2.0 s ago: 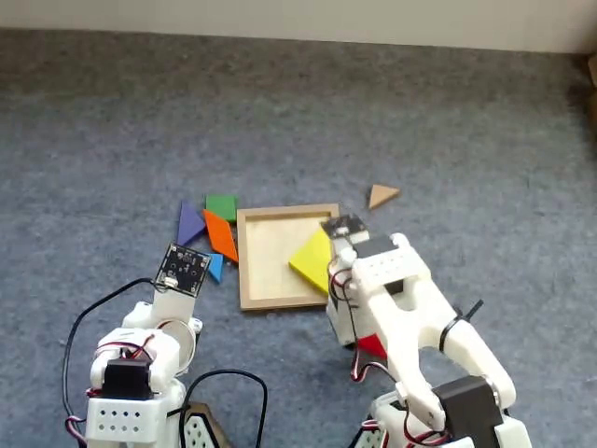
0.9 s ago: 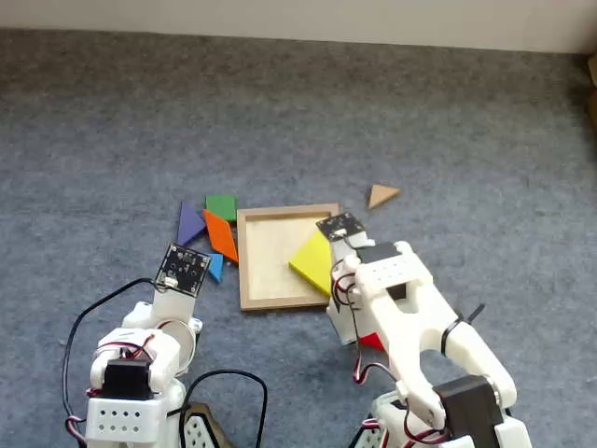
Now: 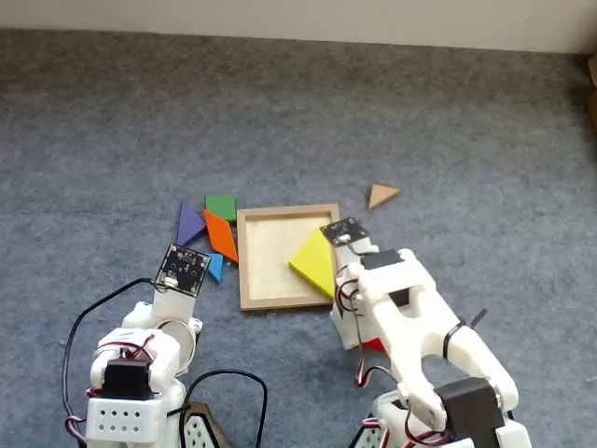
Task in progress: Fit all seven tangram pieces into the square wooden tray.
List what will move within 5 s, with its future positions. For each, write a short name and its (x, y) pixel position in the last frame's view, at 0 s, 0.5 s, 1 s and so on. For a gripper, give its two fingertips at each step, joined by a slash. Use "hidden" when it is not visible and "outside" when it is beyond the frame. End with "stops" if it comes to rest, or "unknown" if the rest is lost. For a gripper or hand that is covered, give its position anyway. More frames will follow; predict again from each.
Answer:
red large triangle: (382, 328) (382, 328) (382, 328) (382, 328) (381, 327) (370, 314) (377, 304) (382, 305) (383, 301) (383, 298) (383, 292)
right gripper: (356, 326)/(371, 320) (359, 326)/(374, 320) (361, 329)/(376, 323) (361, 329)/(376, 324) (361, 329)/(376, 323) (359, 319)/(375, 313) (381, 307)/(396, 303) (378, 302)/(402, 299) (367, 298)/(404, 294) (357, 293)/(405, 290) (355, 293)/(405, 287)

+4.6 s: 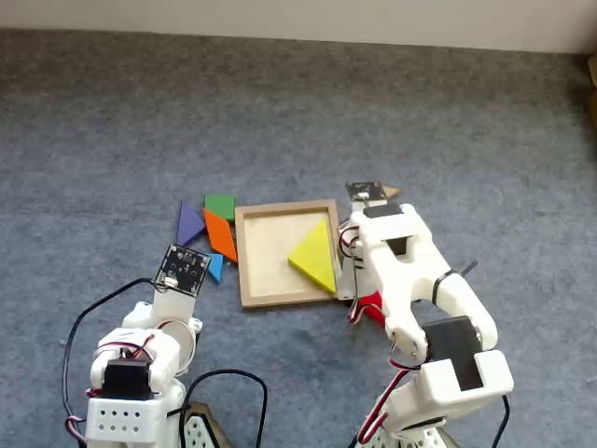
red large triangle: (383, 297) (383, 291) (383, 287) hidden (300, 222) (292, 224) (284, 225) (277, 227) (276, 228) (277, 224) (281, 224)
right gripper: (354, 292)/(406, 289) (355, 293)/(405, 286) (351, 291)/(395, 273) (335, 279)/(367, 244) (303, 250)/(320, 211) (303, 255)/(323, 217) (303, 260)/(325, 222) (303, 260)/(327, 225) (302, 240)/(323, 215) (290, 237)/(310, 215) (293, 238)/(313, 219)

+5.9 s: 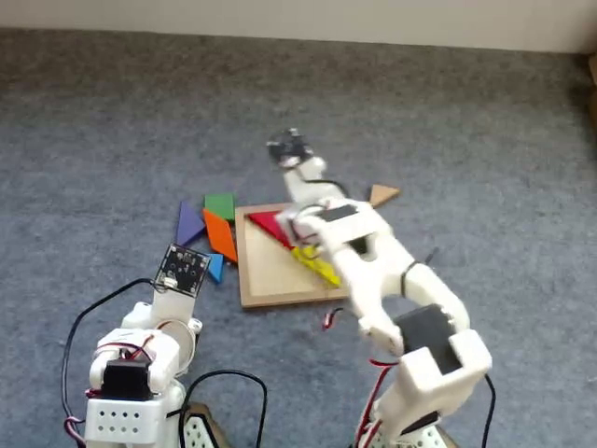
tan small triangle: (382, 194) hidden hidden (382, 194) (382, 194) (382, 194) (382, 195) (383, 197) (384, 198) (384, 200) (375, 205)
right gripper: (298, 239)/(319, 227) (369, 210)/(393, 209) (369, 202)/(396, 206) (364, 188)/(394, 197) (368, 187)/(399, 198) (366, 188)/(399, 198) (365, 192)/(399, 201) (367, 192)/(399, 202) (370, 190)/(399, 202) (373, 188)/(400, 202) (369, 190)/(403, 196)

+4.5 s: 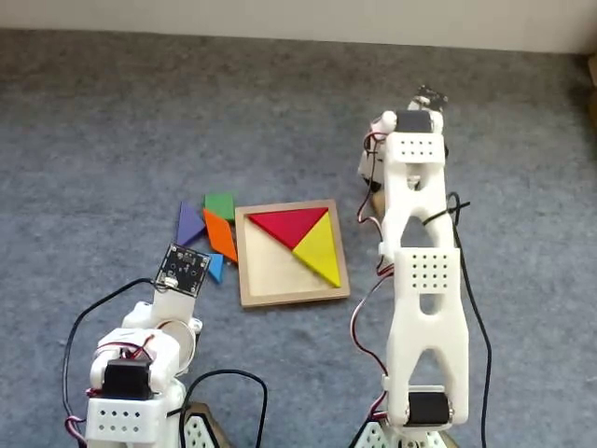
tan small triangle: (384, 200) (375, 205) (375, 205) (375, 205) (376, 205) (377, 205) (376, 205) (375, 204) (374, 203) (354, 207) (337, 226)
right gripper: (373, 188)/(400, 202) (369, 190)/(403, 196) (357, 199)/(395, 197) (351, 209)/(390, 200) (354, 212)/(388, 201) (360, 208)/(387, 200) (360, 206)/(386, 199) (359, 204)/(384, 197) (357, 202)/(382, 196) (335, 211)/(360, 203) (318, 228)/(343, 222)

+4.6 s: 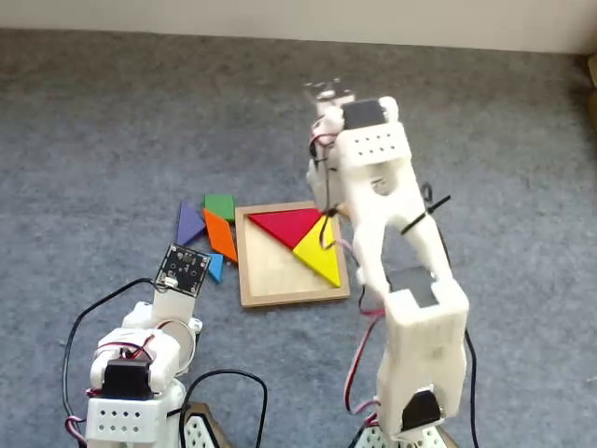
tan small triangle: (349, 208) (333, 230) (318, 252) (308, 265) (306, 265) (301, 268) (290, 277) (291, 277) (291, 278) (298, 280) (318, 285)
right gripper: (329, 213)/(354, 204) (315, 231)/(340, 226) (301, 250)/(325, 247) (292, 260)/(316, 262) (293, 257)/(314, 268) (292, 255)/(313, 273) (288, 254)/(313, 275) (283, 242)/(308, 259) (277, 248)/(298, 258) (271, 272)/(286, 278) (303, 274)/(315, 278)

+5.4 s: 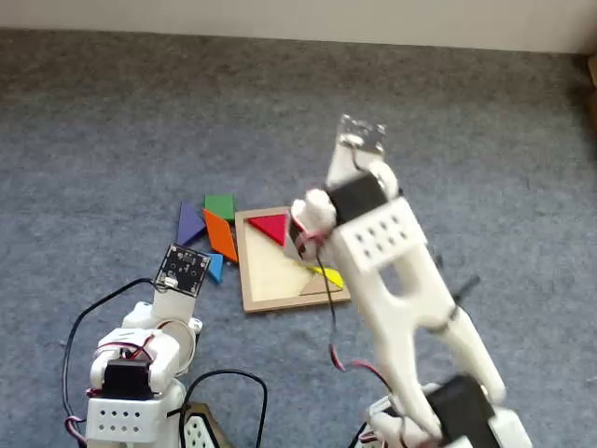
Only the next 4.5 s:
left gripper: (179, 304)/(168, 302) (179, 304)/(168, 302) (179, 304)/(168, 302) (179, 304)/(168, 302) (179, 304)/(168, 302) (166, 293)/(154, 290) (142, 254)/(127, 248) (170, 246)/(155, 244) (190, 220)/(176, 218) (214, 211)/(198, 210)
right gripper: (312, 257)/(326, 260) (356, 274)/(369, 279) (363, 288)/(373, 293) (356, 289)/(367, 294) stops

